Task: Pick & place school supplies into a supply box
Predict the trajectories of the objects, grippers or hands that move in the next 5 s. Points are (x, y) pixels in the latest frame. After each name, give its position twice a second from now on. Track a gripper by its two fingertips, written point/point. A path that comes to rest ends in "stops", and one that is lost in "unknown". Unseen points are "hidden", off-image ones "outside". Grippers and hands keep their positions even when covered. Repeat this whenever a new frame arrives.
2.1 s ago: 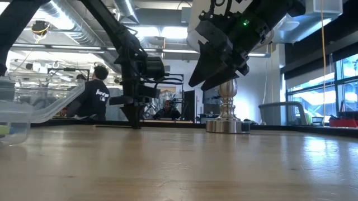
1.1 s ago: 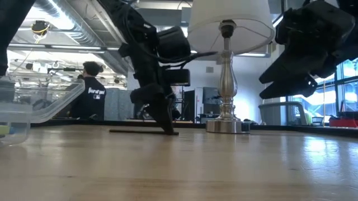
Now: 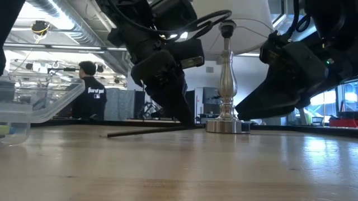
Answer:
thin dark pencil: (156, 131) (162, 107) (138, 58) (31, 54) hidden hidden hidden hidden (29, 125) stops
clear plastic supply box: (20, 112) (20, 112) (20, 112) (20, 112) (20, 112) (21, 112) (28, 116) (45, 121) (63, 122) stops
red and grey scissors: hidden hidden hidden hidden hidden hidden hidden (18, 130) (41, 135) stops
robot's left gripper: (193, 126)/(193, 126) (193, 102)/(193, 101) (183, 47)/(183, 47) (69, 63)/(69, 62) outside outside (34, 123)/(29, 122) (76, 139)/(74, 139) (121, 129)/(120, 129) (124, 111)/(119, 107) (27, 68)/(10, 57)
robot's right gripper: (237, 111)/(238, 119) (237, 111)/(239, 120) (238, 112)/(239, 121) (239, 115)/(240, 122) (232, 115)/(236, 122) (232, 114)/(235, 122) (231, 113)/(235, 121) (230, 111)/(234, 119) (227, 106)/(231, 116) stops

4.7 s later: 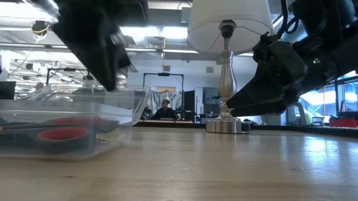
thin dark pencil: (29, 126) (29, 126) (29, 126) (29, 126) (38, 125) (58, 126) (71, 126) (80, 125) (86, 126) stops
clear plastic supply box: (64, 122) (64, 122) (64, 122) (64, 122) (66, 121) (80, 122) (90, 118) (94, 112) (98, 109) stops
red and grey scissors: (39, 136) (39, 136) (39, 136) (39, 136) (47, 135) (68, 136) (83, 137) (92, 136) (98, 136) stops
orange pencil: (1, 128) (1, 128) (1, 128) (1, 128) (6, 128) (19, 128) (29, 128) (35, 128) (40, 129) stops
robot's left gripper: (112, 91)/(105, 84) outside outside outside outside outside outside outside (26, 131)/(22, 131) (36, 130)/(19, 132) (30, 108)/(1, 107)
robot's right gripper: (227, 106)/(231, 116) (224, 107)/(229, 116) (218, 107)/(224, 117) (218, 107)/(224, 117) (218, 106)/(224, 116) (200, 89)/(207, 98) (197, 101)/(203, 104) (179, 68)/(183, 79) (172, 44)/(175, 62) (175, 48)/(177, 66) (175, 48)/(177, 66)

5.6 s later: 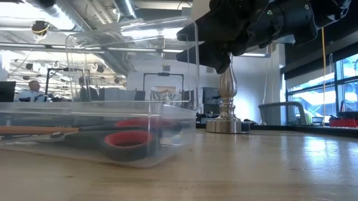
thin dark pencil: (81, 126) (80, 126) (79, 126) (79, 126) (95, 127) (171, 128) (230, 130) (241, 130) (241, 130) (240, 130) (236, 130)
clear plastic supply box: (101, 108) (100, 107) (97, 109) (94, 111) (110, 124) (188, 127) (248, 128) (257, 128) (257, 128) (256, 128) (251, 128)
red and grey scissors: (94, 138) (92, 139) (91, 139) (91, 139) (107, 139) (189, 140) (253, 140) (266, 141) (265, 141) (263, 141) (257, 140)
orange pencil: (39, 130) (38, 130) (37, 130) (37, 130) (53, 130) (129, 132) (189, 134) (197, 134) stops
robot's left gripper: (48, 4)/outside (127, 13)/(128, 7) (119, 47)/(120, 41) (65, 66)/(60, 59) (60, 106)/(53, 106) (142, 99)/(150, 94) (187, 121)/(194, 117) (192, 96)/(194, 94) (227, 70)/(227, 70) (230, 91)/(230, 91) (235, 112)/(235, 112)
robot's right gripper: (178, 36)/(176, 58) (174, 22)/(172, 45) (173, 19)/(171, 43) (174, 26)/(172, 48) (180, 21)/(180, 51) (216, 50)/(213, 75) (220, 87)/(218, 102) (234, 110)/(230, 119) (233, 111)/(229, 119) (229, 110)/(228, 119) (228, 112)/(227, 120)

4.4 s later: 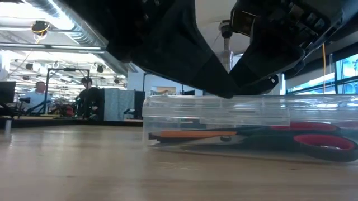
thin dark pencil: (241, 130) (236, 130) (232, 130) (229, 130) (229, 131) (233, 131) (235, 131) (236, 132) (238, 132) (240, 133) (241, 133)
clear plastic supply box: (257, 128) (252, 128) (246, 127) (243, 128) (244, 127) (247, 127) stops
red and grey scissors: (265, 141) (258, 140) (252, 140) (248, 140) (249, 141) (257, 143) (261, 143) (262, 145) (265, 146) (267, 147) (268, 147)
orange pencil: (197, 134) (196, 133) (195, 133) (189, 134) (186, 135) (186, 136) (187, 137) (186, 137) (187, 138) stops
robot's left gripper: (234, 91)/(234, 91) (233, 111)/(233, 111) (238, 124)/(238, 124) (224, 149)/(224, 149) (151, 94)/(151, 94) (177, 50)/(177, 50) (170, 99)/(170, 99) (165, 99)/(165, 99) (157, 97)/(157, 97) (161, 93)/(161, 93) (161, 92)/(161, 92)
robot's right gripper: (229, 110)/(228, 119) (229, 110)/(227, 119) (223, 119)/(224, 126) (218, 112)/(218, 122) (225, 112)/(217, 121) (242, 112)/(223, 122) (241, 111)/(223, 122) (243, 110)/(224, 121) (246, 109)/(225, 121) (258, 116)/(227, 121) (266, 121)/(227, 120)

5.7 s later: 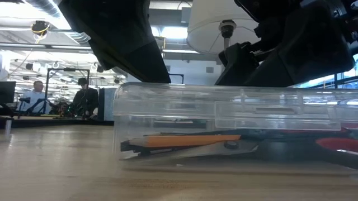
robot's left gripper: (163, 90)/(163, 90) (161, 71)/(161, 71) outside outside outside outside outside (83, 7)/(83, 7) (89, 23)/(89, 23) (89, 39)/(89, 39) (89, 41)/(89, 41)
robot's right gripper: (262, 110)/(222, 112) (250, 77)/(213, 89) outside outside outside outside outside/(290, 14) (301, 16)/(285, 37) (298, 22)/(282, 41) (297, 34)/(282, 52) (297, 35)/(282, 52)

